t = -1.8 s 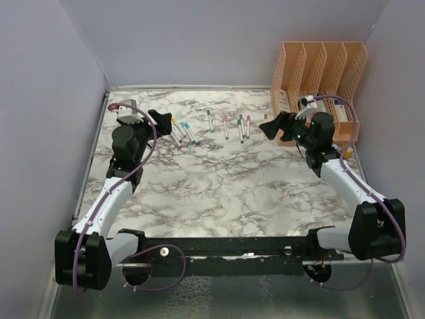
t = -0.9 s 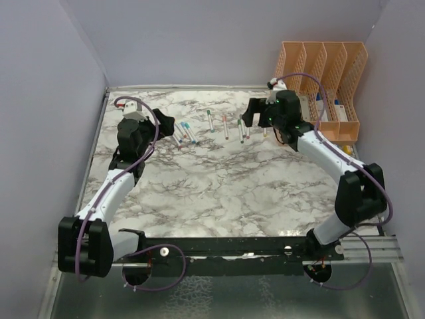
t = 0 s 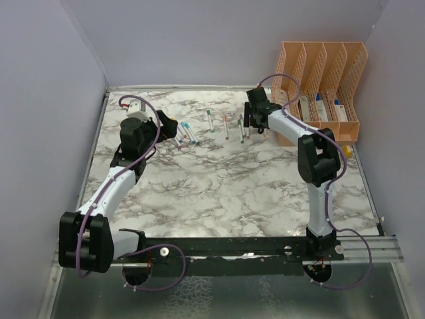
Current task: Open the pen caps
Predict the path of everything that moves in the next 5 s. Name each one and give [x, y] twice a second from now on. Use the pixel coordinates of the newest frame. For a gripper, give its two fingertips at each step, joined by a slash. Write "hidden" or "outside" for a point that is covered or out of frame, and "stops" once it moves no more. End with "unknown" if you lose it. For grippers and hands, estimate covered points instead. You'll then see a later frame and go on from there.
white pen with yellowish end: [265, 126] hidden hidden hidden hidden hidden hidden [230, 124] [219, 131] [209, 137] [207, 138]
brown pen cap: hidden hidden hidden hidden hidden hidden hidden [225, 115] [213, 121] [203, 128] [201, 129]
robot's left gripper: [157, 126]/[177, 121] [158, 126]/[177, 122] [158, 126]/[178, 122] [158, 127]/[178, 121] [158, 127]/[178, 121] [158, 126]/[178, 121] [169, 124]/[186, 119] [186, 121]/[199, 117] [196, 124]/[206, 120] [199, 123]/[207, 120] [201, 123]/[207, 121]
robot's right gripper: [249, 124]/[265, 125] [254, 129]/[268, 130] [257, 127]/[270, 128] [256, 127]/[264, 128] [256, 127]/[259, 128] [258, 129]/[259, 129] [258, 122]/[260, 122] [229, 132]/[230, 131] [215, 139]/[216, 138] [210, 142]/[211, 141] [207, 142]/[207, 142]

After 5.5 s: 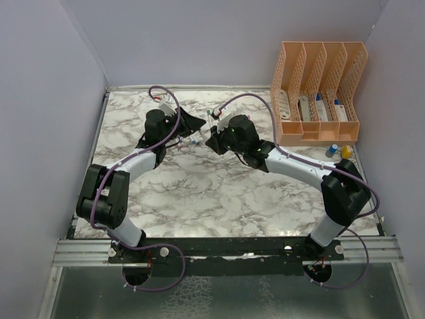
white pen with yellowish end: [206, 139] [206, 139] [206, 141] [207, 141] [208, 142] [212, 144] [222, 148] hidden [238, 153] [237, 154] [235, 156]
robot's left gripper: [203, 121]/[205, 121] [204, 121]/[205, 120] [206, 122]/[207, 121] [206, 122]/[208, 121] [208, 122]/[209, 122] [209, 126]/[210, 125] [220, 132]/[222, 131] [197, 112]/[198, 112] [187, 129]/[190, 128] [177, 154]/[179, 154] [169, 163]/[171, 163]
robot's right gripper: [206, 142]/[207, 142] [200, 147]/[213, 137] [196, 138]/[207, 131] [198, 138]/[204, 135] [200, 137]/[202, 136] [203, 142]/[205, 141] [215, 150]/[217, 149] [223, 157]/[225, 156] [232, 148]/[234, 147] [233, 149]/[235, 149] [231, 154]/[233, 153]

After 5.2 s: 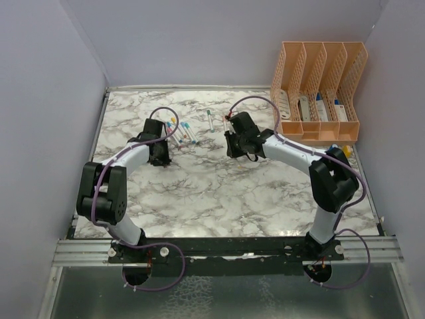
white pen with yellowish end: [234, 157] [219, 157] [215, 159] stops
robot's left gripper: [167, 164]/[169, 164] [165, 167]/[167, 167] [163, 165]/[165, 165] [163, 165]/[165, 165] [162, 165]/[165, 165] [162, 165]/[165, 165] [162, 165]/[165, 165] [162, 165]/[164, 165] [162, 165]/[164, 165] [161, 165]/[164, 164] [157, 165]/[165, 164]
robot's right gripper: [228, 154]/[230, 153] [210, 157]/[212, 156] stops

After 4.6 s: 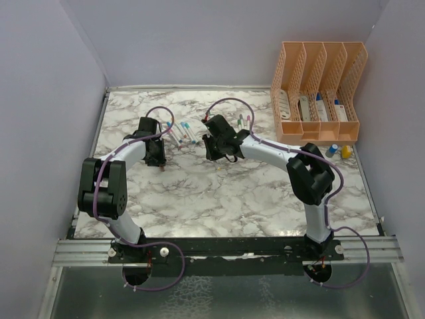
white pen with yellowish end: [214, 158] [214, 161] [212, 165] [212, 168] [212, 171] stops
robot's left gripper: [160, 165]/[164, 164] [155, 164]/[166, 162] [149, 152]/[168, 149] [149, 152]/[168, 149] [149, 152]/[168, 149] [145, 146]/[166, 141] [146, 143]/[167, 137] [149, 144]/[169, 137] [148, 141]/[169, 134] [149, 140]/[169, 133] [156, 134]/[173, 126]
robot's right gripper: [208, 157]/[210, 156] [208, 160]/[210, 159] [206, 164]/[208, 163] [208, 166]/[210, 165] [206, 166]/[214, 164] [193, 148]/[208, 141] [202, 121]/[213, 118] [208, 119]/[219, 116] [206, 123]/[215, 120] [207, 124]/[211, 122] [213, 129]/[214, 129]

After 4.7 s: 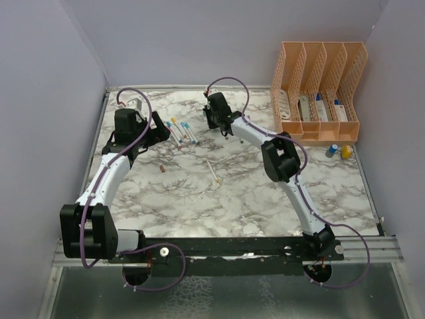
white pen with green end: [211, 122] [208, 129] [206, 135] [205, 138] [205, 138] [205, 139] [205, 138] [205, 139] [209, 144] [220, 155] [226, 163]
green pen cap: [205, 111] [201, 118] [198, 125] [197, 127] hidden hidden hidden hidden hidden hidden hidden
robot's left gripper: [149, 138]/[169, 131] [164, 132]/[179, 123] [195, 126]/[207, 116] [199, 124]/[210, 114] [202, 123]/[207, 118] [204, 122]/[205, 121] [204, 121]/[205, 119] [205, 120]/[206, 119] [204, 124]/[206, 123] [193, 119]/[194, 118] [180, 139]/[182, 138]
robot's right gripper: [208, 124]/[209, 123] [217, 131]/[217, 130] [204, 135]/[205, 135] [202, 137]/[203, 136] [203, 137]/[204, 137] [204, 138]/[205, 137] [195, 137]/[209, 131] [197, 135]/[202, 133] [199, 137]/[201, 136] [216, 159]/[218, 158] [221, 158]/[224, 157]

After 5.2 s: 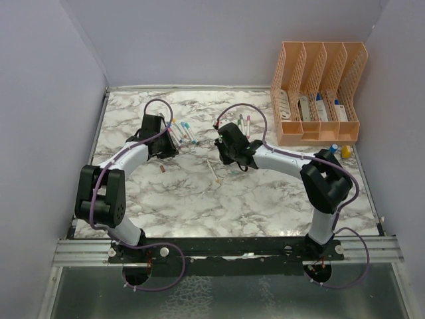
white pen with teal cap: [192, 133] [192, 133] [192, 133] [192, 133] [192, 133] [192, 133] [192, 133] [192, 133] [192, 133] [192, 133] [202, 130]
robot's left gripper: [176, 153]/[178, 152] [173, 161]/[175, 160] [167, 165]/[172, 163] [159, 156]/[171, 151] [156, 142]/[171, 136] [159, 144]/[178, 136] [159, 141]/[178, 134] [158, 143]/[177, 136] [157, 143]/[175, 136] [158, 143]/[176, 135] [165, 140]/[180, 131]
robot's right gripper: [221, 157]/[223, 156] [221, 159]/[223, 158] [221, 161]/[223, 160] [218, 162]/[220, 161] [212, 162]/[219, 159] [194, 140]/[207, 134] [194, 139]/[203, 134] [195, 139]/[203, 134] [195, 138]/[201, 134] [196, 139]/[199, 137] [205, 138]/[206, 137]

